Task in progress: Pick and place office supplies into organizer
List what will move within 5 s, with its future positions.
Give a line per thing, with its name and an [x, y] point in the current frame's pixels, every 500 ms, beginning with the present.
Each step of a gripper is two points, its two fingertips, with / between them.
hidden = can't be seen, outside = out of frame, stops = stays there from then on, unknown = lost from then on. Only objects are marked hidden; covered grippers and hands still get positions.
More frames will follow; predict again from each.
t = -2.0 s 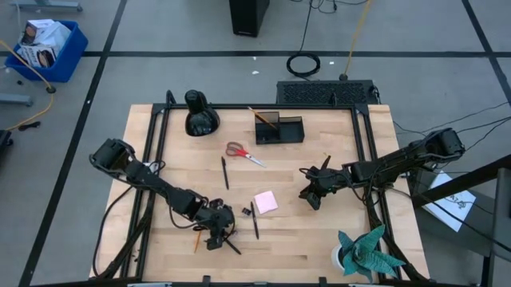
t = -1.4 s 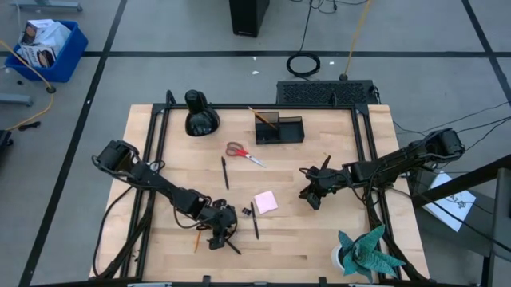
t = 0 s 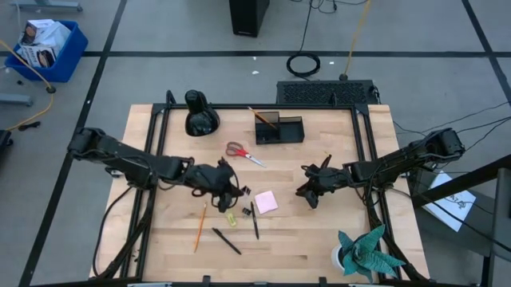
black binder clip: [246, 191] [247, 171] [249, 152] [250, 145] stops
robot's left gripper: [245, 193]/[245, 194] [247, 172]/[247, 172] [249, 155]/[249, 155] stops
robot's right gripper: [295, 194]/[297, 191] [285, 182]/[286, 180] [287, 156]/[285, 156] [271, 156]/[269, 156] [261, 153]/[259, 156] [256, 153]/[254, 156] [254, 150]/[253, 153] [254, 148]/[253, 151] [251, 147]/[251, 150] [250, 148]/[250, 150] [245, 149]/[244, 150]

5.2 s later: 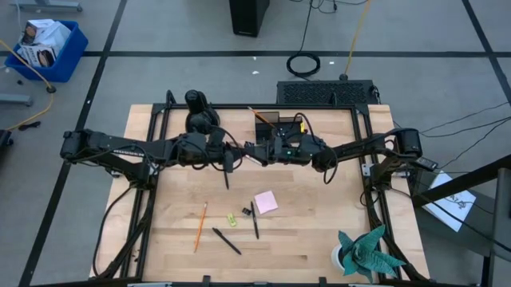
black binder clip: [249, 146] [249, 146] [249, 145] [249, 146] [249, 147] [250, 143] [267, 134] [275, 134] [273, 136] stops
robot's left gripper: [250, 151]/[250, 151] [249, 150]/[249, 150] [250, 149]/[250, 150] [250, 152]/[250, 152] [250, 152]/[250, 152] [246, 152]/[247, 153] [235, 151]/[240, 154] [230, 144]/[234, 148] stops
robot's right gripper: [245, 149]/[244, 150] [245, 152]/[244, 154] [249, 149]/[247, 153] [249, 148]/[247, 151] [248, 149]/[248, 149] [249, 145]/[249, 145] [264, 137]/[264, 137] [274, 137]/[274, 137] [269, 137]/[269, 137] [264, 138]/[264, 138] [267, 134]/[268, 134]

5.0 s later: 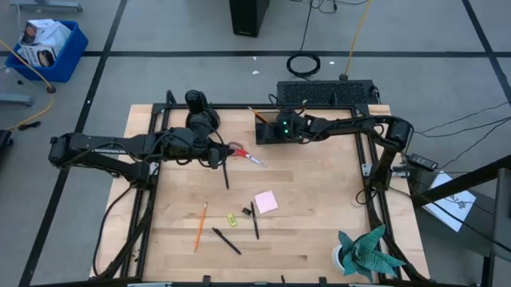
robot's left gripper: [231, 147]/[235, 151] [231, 147]/[235, 152] [231, 175]/[231, 184] [240, 195]/[240, 205] [243, 208]/[241, 217] [246, 208]/[245, 217] [247, 213]/[246, 218] [249, 213]/[249, 217] [251, 214]/[251, 215] [251, 212]/[251, 219] [248, 211]/[248, 218]
robot's right gripper: [267, 134]/[268, 134] [258, 134]/[263, 135] [260, 141]/[263, 139] [277, 162]/[279, 162] [281, 162]/[283, 162] stops

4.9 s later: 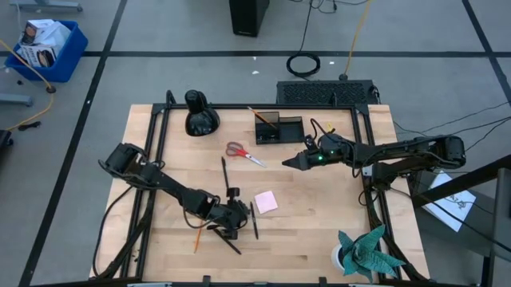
small black binder clip: [247, 212] [246, 212] [250, 199] [256, 185] [261, 176] [262, 178] stops
robot's left gripper: [248, 211]/[248, 219] [248, 212]/[248, 213] [251, 195]/[251, 195] [246, 183]/[246, 183] [263, 163]/[263, 163] [263, 173]/[263, 173] [262, 178]/[262, 178] [263, 177]/[263, 177] [263, 178]/[263, 178] [263, 177]/[263, 177] [258, 170]/[261, 172]
robot's right gripper: [282, 163]/[283, 162] [282, 162]/[283, 162] [280, 161]/[280, 160] [284, 171]/[282, 166] [283, 176]/[280, 170] [270, 185]/[267, 176] [267, 185]/[264, 176] [262, 187]/[259, 179] [261, 185]/[260, 181] stops

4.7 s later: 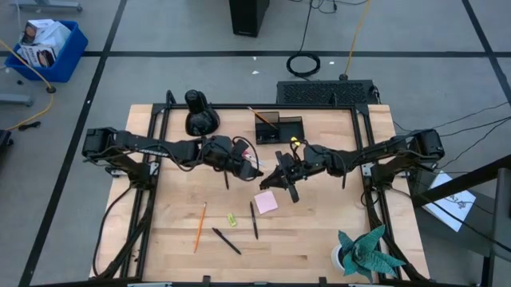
small black binder clip: [263, 185] [265, 179] [269, 148] [268, 140] [264, 137] stops
robot's left gripper: [263, 173]/[263, 174] [250, 168]/[255, 170] [233, 134]/[237, 138] [210, 115]/[215, 120] [211, 116]/[214, 120] [211, 116]/[214, 120] [211, 122]/[215, 126] [223, 152]/[225, 159] [229, 186]/[227, 196] [232, 209]/[228, 218] [234, 215]/[228, 222]
robot's right gripper: [261, 184]/[261, 184] [263, 177]/[263, 177] [267, 146]/[267, 146] [263, 137]/[263, 137] [262, 134]/[262, 134] [265, 129]/[265, 128] [260, 128]/[262, 125] [262, 130]/[263, 126] [260, 148]/[261, 144] [260, 153]/[261, 149] [260, 163]/[260, 159]

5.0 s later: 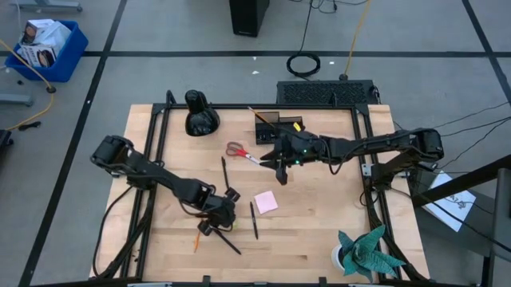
yellow-green eraser: [232, 219] hidden hidden hidden hidden hidden hidden hidden hidden [237, 196] [236, 197]
robot's left gripper: [234, 215]/[228, 222] [234, 215]/[227, 222] [236, 219]/[229, 225] [234, 221]/[231, 224] [234, 220]/[232, 223] [237, 214]/[235, 217] [238, 208]/[236, 211] [241, 193]/[241, 196] [246, 188]/[246, 191] [236, 195]/[236, 198] [230, 180]/[231, 183]
robot's right gripper: [260, 163]/[260, 159] [260, 165]/[260, 161] [260, 165]/[260, 161] [260, 165]/[260, 161] [260, 165]/[260, 161] [260, 165]/[261, 161] [260, 164]/[261, 160] [262, 155]/[263, 151] [270, 152]/[271, 148] [268, 161]/[269, 158] [254, 181]/[253, 175]

